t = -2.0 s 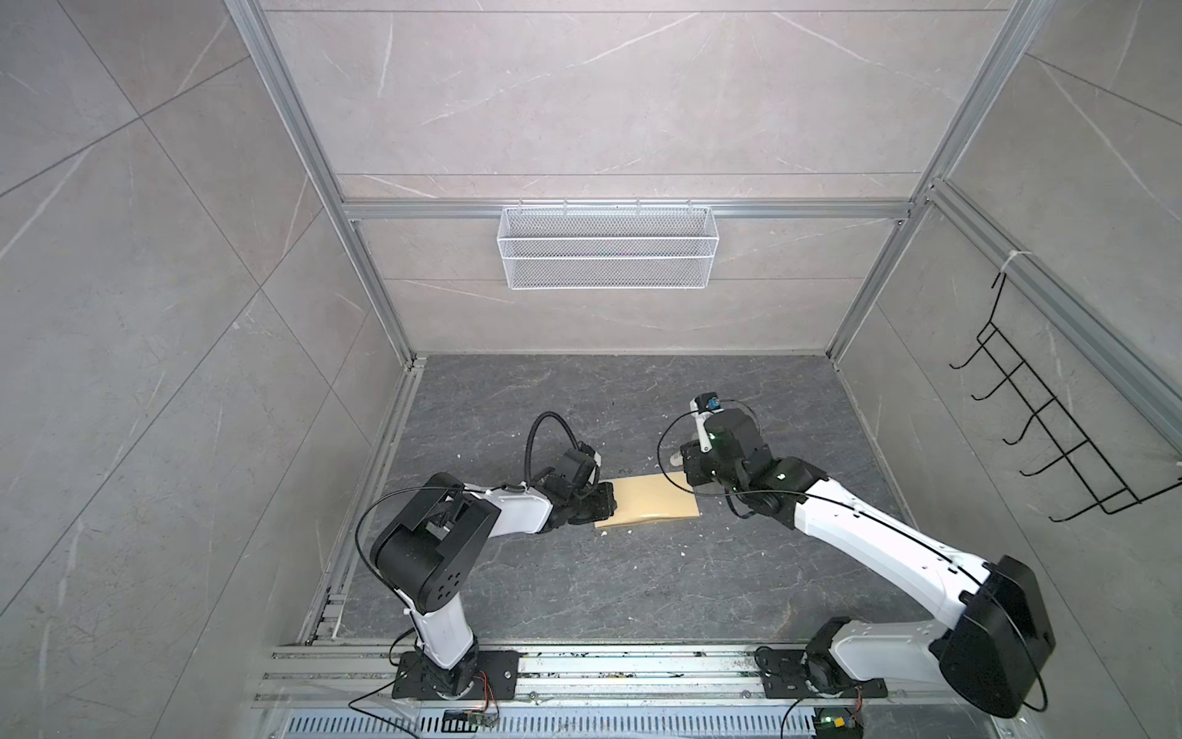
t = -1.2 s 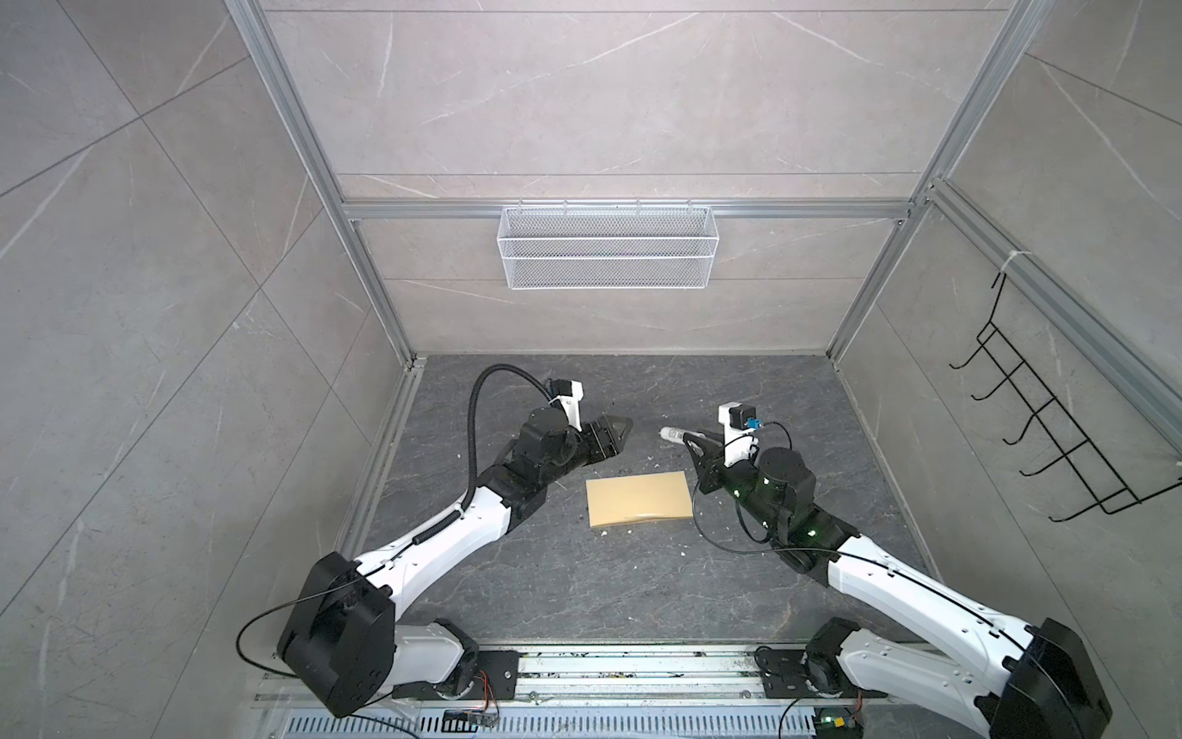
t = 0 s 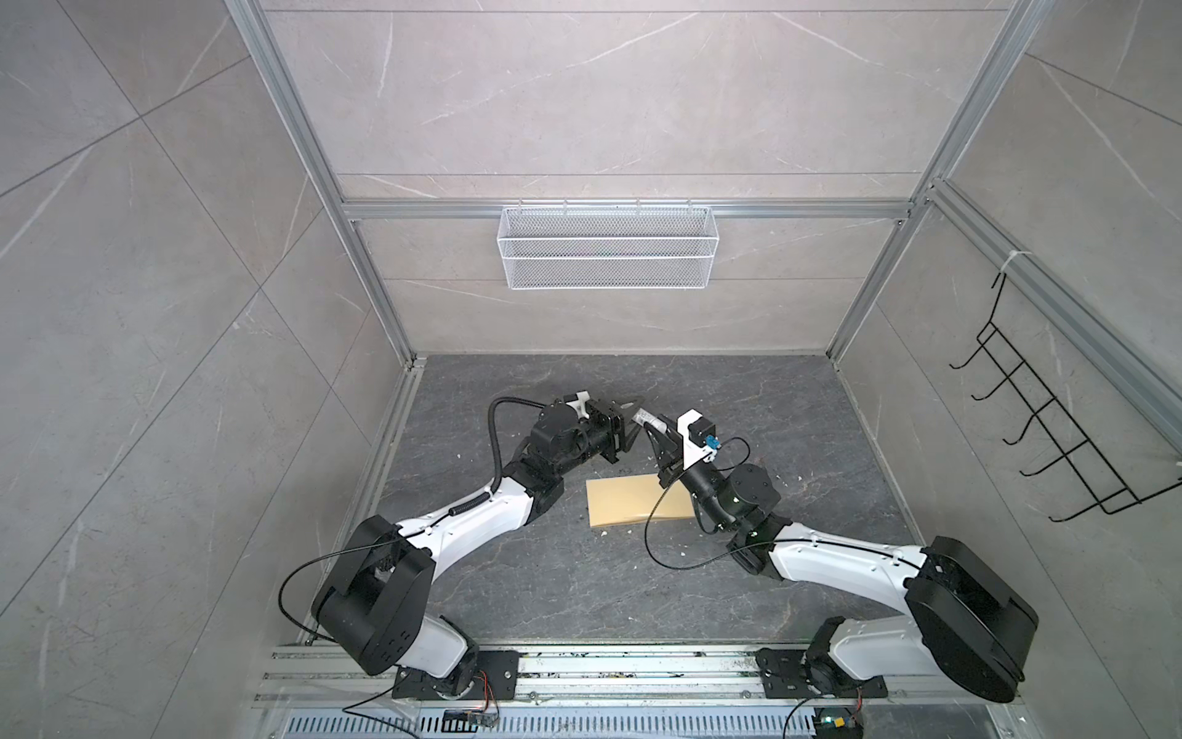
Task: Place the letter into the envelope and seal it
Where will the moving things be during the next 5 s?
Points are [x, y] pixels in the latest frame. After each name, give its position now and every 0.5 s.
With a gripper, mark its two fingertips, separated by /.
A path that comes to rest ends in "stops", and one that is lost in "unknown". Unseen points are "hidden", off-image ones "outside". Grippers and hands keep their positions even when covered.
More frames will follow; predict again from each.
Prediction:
white glue stick: [646, 419] [627, 434] [608, 448] [591, 458] [587, 466] [584, 467] [584, 467] [584, 467] [588, 473] [595, 488] [600, 496]
left gripper: [630, 442]/[635, 408] [618, 452]/[619, 428] [606, 463]/[602, 448] [597, 469]/[587, 462] [593, 477]/[584, 469] [589, 479]/[580, 471] [589, 479]/[580, 471] [589, 479]/[580, 471] [594, 482]/[586, 474] [601, 495]/[596, 487] [605, 503]/[602, 494]
right gripper: [648, 430]/[659, 423] [653, 446]/[661, 437] [659, 461]/[663, 451] [665, 482]/[669, 471] [658, 510]/[663, 501] [646, 515]/[652, 506] [656, 508]/[659, 498] [665, 500]/[666, 491] [672, 489]/[671, 480] [685, 483]/[685, 474] [682, 487]/[682, 479]

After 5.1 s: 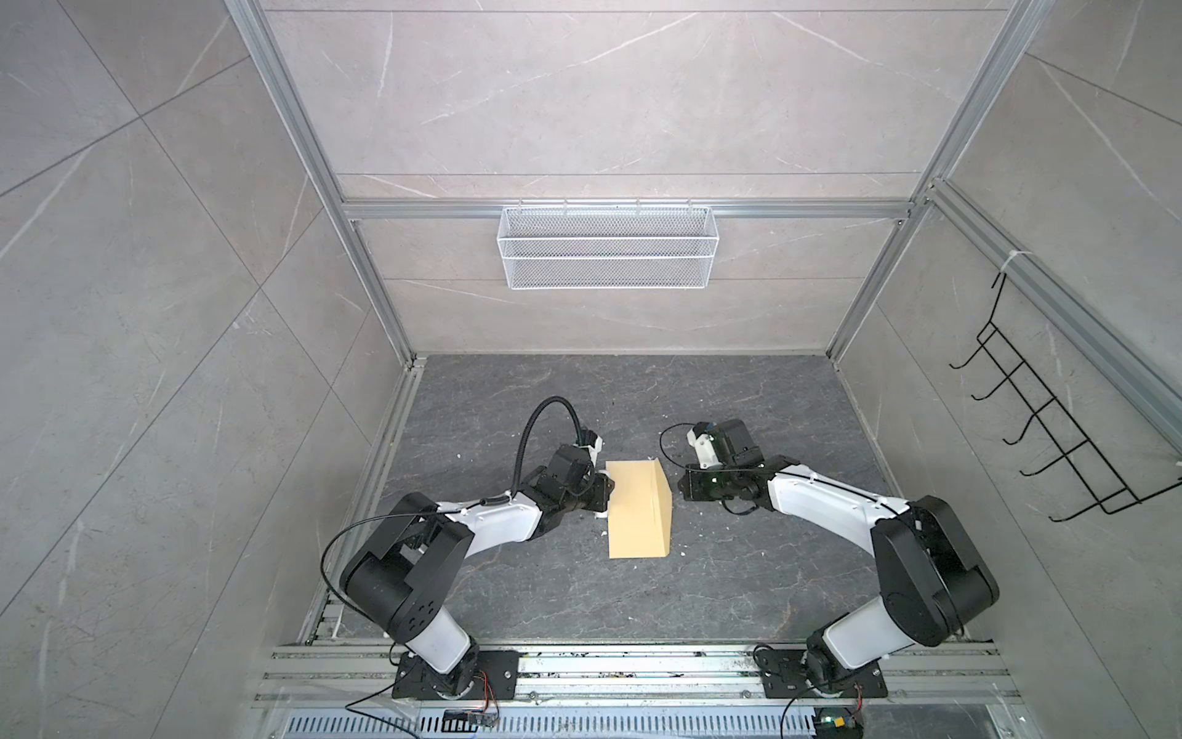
right gripper: [680, 490]/[680, 482] [661, 493]/[661, 486] [643, 504]/[643, 497] [637, 503]/[637, 495] [632, 501]/[632, 494] [630, 504]/[630, 496] [635, 511]/[635, 504] [642, 517]/[642, 509] [639, 510]/[639, 503] [634, 502]/[634, 495] [627, 486]/[627, 478]

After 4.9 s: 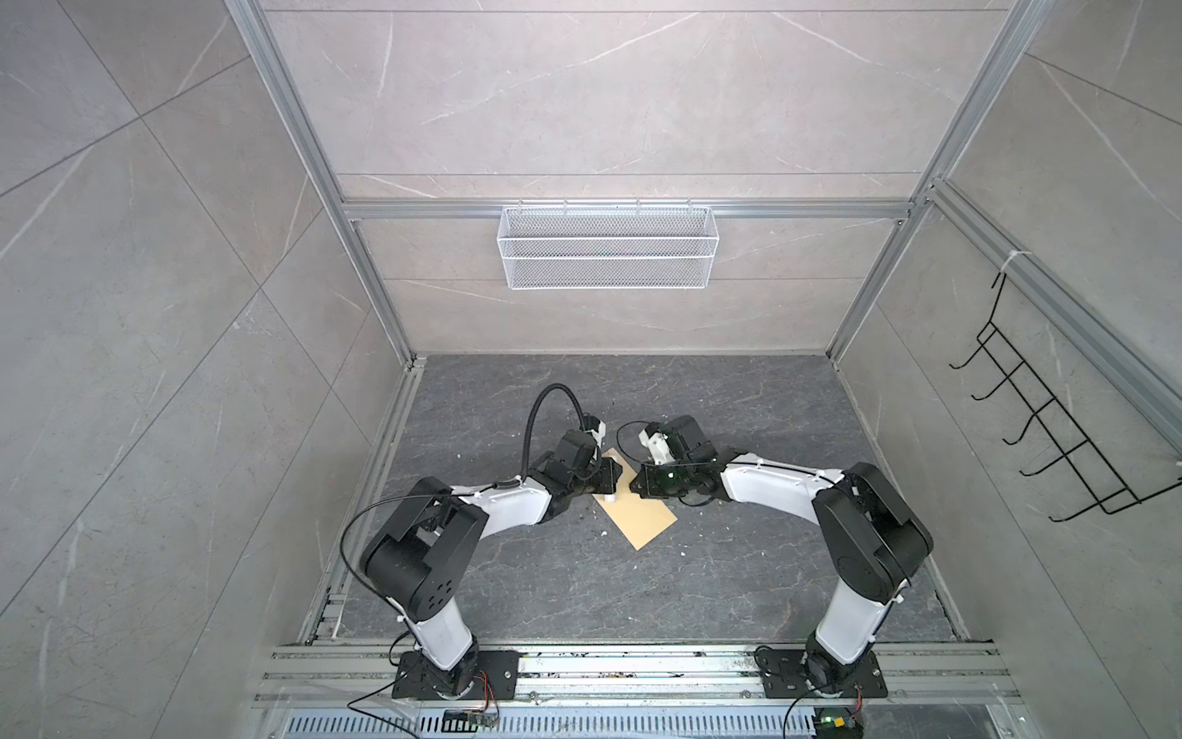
white glue stick: [608, 482] [597, 460] [600, 464] [600, 464] [600, 464] [601, 464] [604, 455] [612, 420] stops
left gripper: [613, 490]/[609, 480] [602, 466]/[598, 456] [606, 469]/[602, 460] [606, 469]/[602, 460] [606, 469]/[602, 460] [606, 469]/[602, 460] [610, 458]/[605, 449] [619, 411]/[612, 404] stops
right gripper: [630, 490]/[630, 482] [617, 469]/[617, 462] [619, 479]/[619, 471] [619, 480]/[619, 473] [628, 493]/[628, 485] [637, 504]/[637, 496] [642, 499]/[642, 491] [635, 462]/[635, 453] [621, 453]/[625, 443] [617, 449]/[622, 439] [615, 446]/[621, 436]

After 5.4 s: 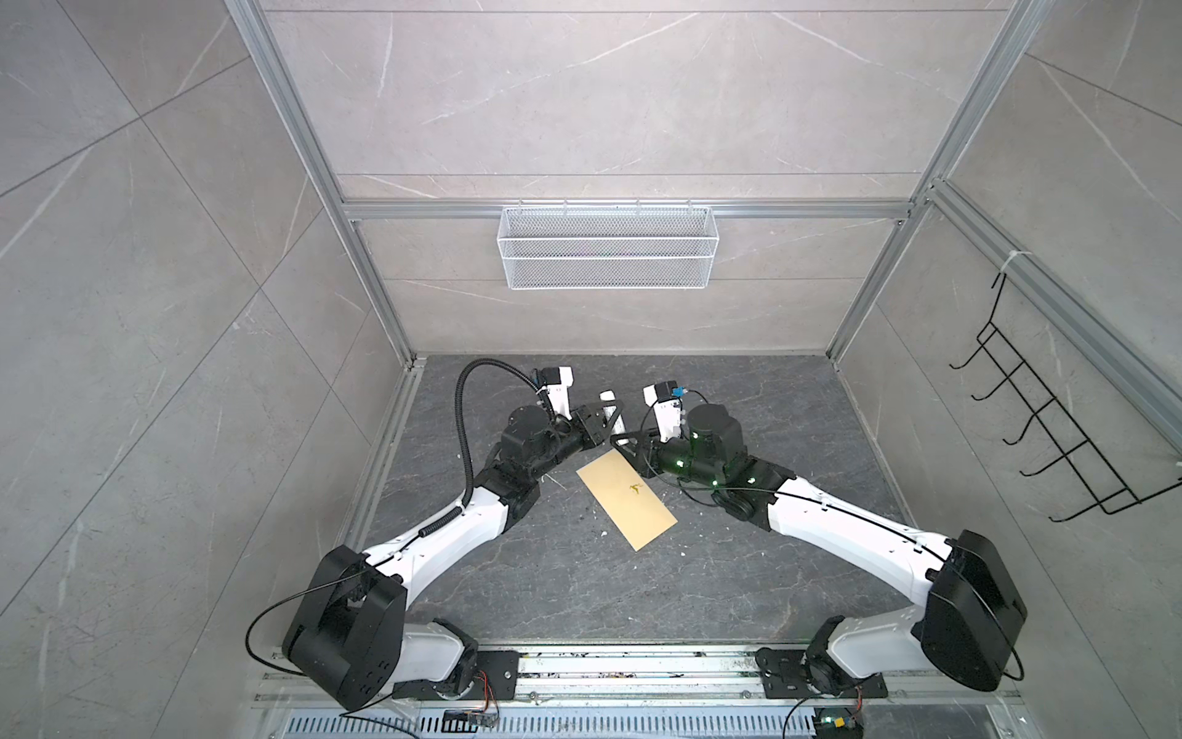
white glue stick: [613, 418] [626, 413] [643, 408] [645, 404] [625, 409] stops
left gripper: [619, 408]/[611, 401] [619, 421]/[614, 405] [621, 436]/[617, 410] [614, 426]/[606, 406] [623, 416]/[615, 405] [625, 411]/[617, 403] stops
right gripper: [613, 443]/[621, 434] [625, 439]/[634, 432] [639, 434]/[650, 429] [640, 432]/[649, 424] [622, 439]/[631, 432] [616, 443]/[625, 436] [615, 439]/[625, 433] [611, 434]/[625, 430] [620, 442]/[628, 433] stops

